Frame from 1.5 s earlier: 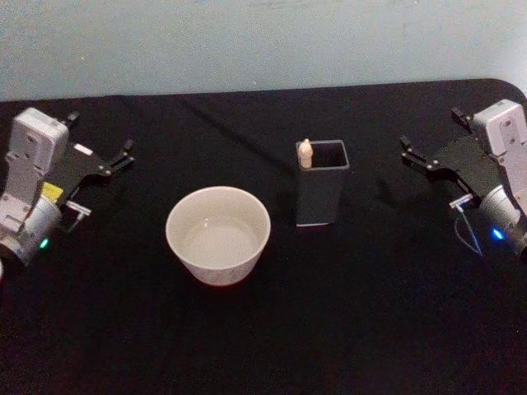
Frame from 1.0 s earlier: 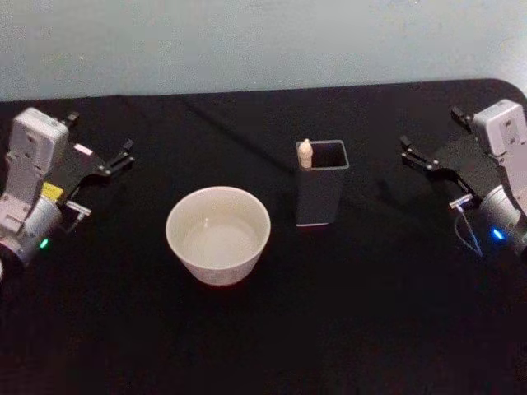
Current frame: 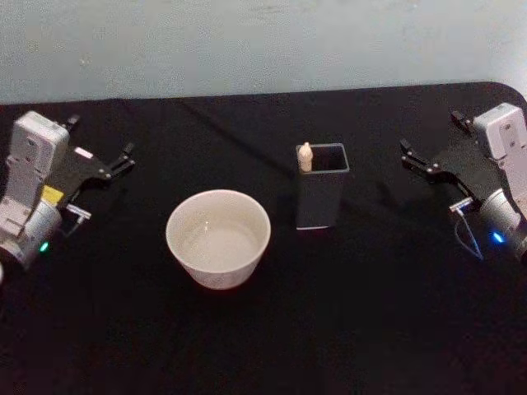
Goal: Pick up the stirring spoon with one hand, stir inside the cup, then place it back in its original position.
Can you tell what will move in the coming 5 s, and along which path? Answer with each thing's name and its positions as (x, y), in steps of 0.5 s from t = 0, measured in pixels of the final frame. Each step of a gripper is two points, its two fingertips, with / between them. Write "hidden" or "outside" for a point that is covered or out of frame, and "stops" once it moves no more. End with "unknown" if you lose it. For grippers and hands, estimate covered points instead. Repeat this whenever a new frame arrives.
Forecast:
metal spoon with beige handle: (306, 175) (306, 175) (306, 175) (306, 175) (306, 175) (306, 175) (306, 175) (306, 175) (306, 173) (307, 171) (315, 159)
robot's right gripper: (405, 139)/(454, 111) (400, 143)/(448, 116) (376, 164)/(421, 133) (331, 185)/(370, 150) (300, 179)/(337, 143) (279, 169)/(316, 133) (275, 165)/(313, 129) (279, 160)/(308, 132) (289, 152)/(301, 141) (293, 150)/(299, 144) (307, 131)/(314, 125)

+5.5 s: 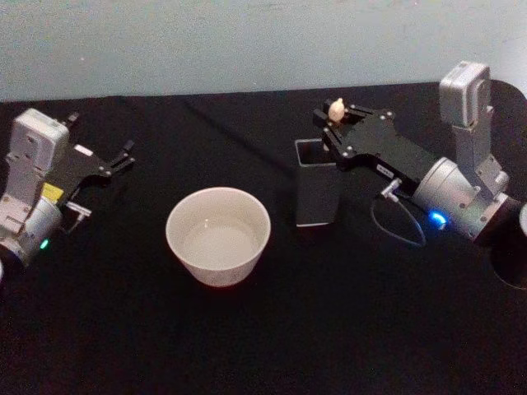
metal spoon with beige handle: (328, 141) (332, 126) (338, 98) (319, 93) (268, 126) (243, 165) (237, 189) (238, 200) (239, 212) (230, 221) (216, 220)
robot's right gripper: (320, 109)/(327, 103) (325, 91)/(333, 84) (333, 60)/(341, 53) (313, 52)/(321, 45) (256, 91)/(263, 84) (229, 134)/(235, 126) (225, 167)/(231, 158) (224, 181)/(229, 173) (225, 186)/(231, 178) (216, 195)/(221, 187) (199, 193)/(204, 184)

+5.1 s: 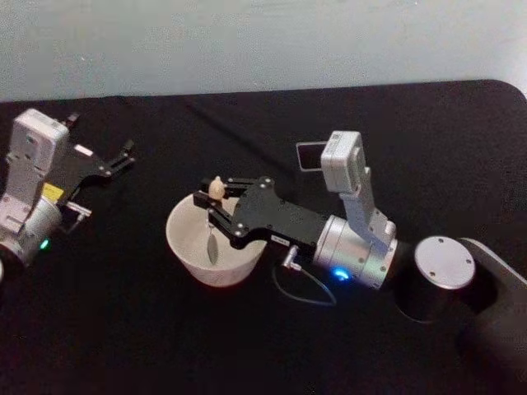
metal spoon with beige handle: (213, 219) (226, 207) (242, 209) (229, 219) (218, 223) (220, 206) (237, 198) (235, 212) (230, 223) (219, 219) (230, 213)
robot's right gripper: (198, 191)/(203, 182) (211, 176)/(217, 168) (228, 178)/(234, 170) (218, 195)/(224, 186) (200, 195)/(206, 186) (204, 175)/(210, 167) (227, 168)/(234, 160) (230, 183)/(236, 175) (212, 199)/(218, 190) (200, 191)/(206, 183) (210, 173)/(217, 166)

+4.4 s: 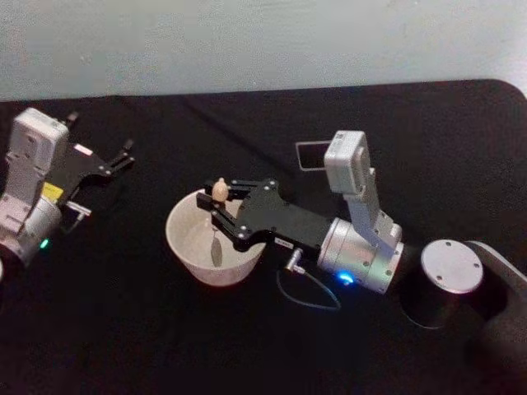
metal spoon with beige handle: (217, 221) (228, 214) (238, 208) (242, 212) (225, 221) (215, 212) (223, 199) (230, 193) (230, 184) (237, 151) (248, 119)
robot's right gripper: (201, 193)/(207, 185) (207, 176)/(213, 169) (226, 172)/(232, 164) (229, 180)/(235, 172) (209, 191)/(215, 183) (197, 181)/(203, 173) (210, 166)/(216, 158) (216, 165)/(223, 157) (215, 157)/(222, 149) (216, 126)/(223, 118) (241, 83)/(249, 75)

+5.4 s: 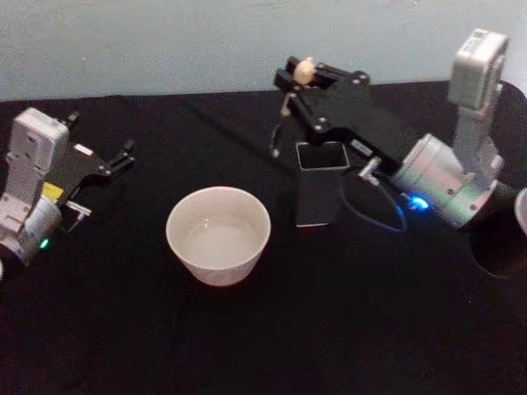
metal spoon with beige handle: (289, 105) (329, 106) (330, 121) (331, 135) (326, 152) (323, 164) (322, 169) (315, 175) (307, 177) stops
robot's right gripper: (284, 69)/(292, 62) (324, 72)/(332, 65) (329, 84)/(338, 78) (324, 101)/(332, 95) (319, 120)/(327, 115) (316, 131)/(324, 125) (316, 131)/(324, 125) (305, 135)/(331, 117) (297, 142)/(340, 112) (315, 110)/(361, 82) (372, 107)/(424, 88)

